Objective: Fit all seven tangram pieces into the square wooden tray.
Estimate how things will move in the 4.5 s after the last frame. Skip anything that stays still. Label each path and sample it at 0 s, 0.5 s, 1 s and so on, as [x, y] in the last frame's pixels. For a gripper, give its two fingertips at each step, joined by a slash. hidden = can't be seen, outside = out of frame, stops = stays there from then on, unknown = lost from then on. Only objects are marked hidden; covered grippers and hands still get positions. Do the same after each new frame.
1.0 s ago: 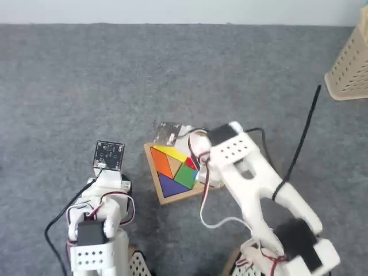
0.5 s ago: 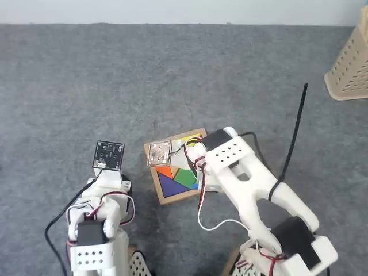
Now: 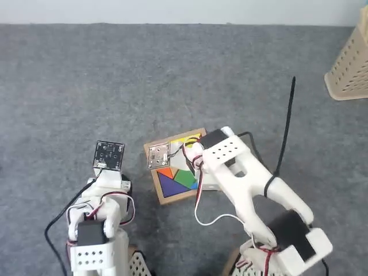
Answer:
right gripper: [204, 185]/[202, 174] [203, 185]/[201, 173] [203, 185]/[201, 173] [203, 185]/[201, 173] [202, 185]/[201, 173] [202, 183]/[201, 170] [201, 175]/[205, 163] [217, 161]/[225, 153] [241, 177]/[248, 173] [252, 184]/[257, 181]

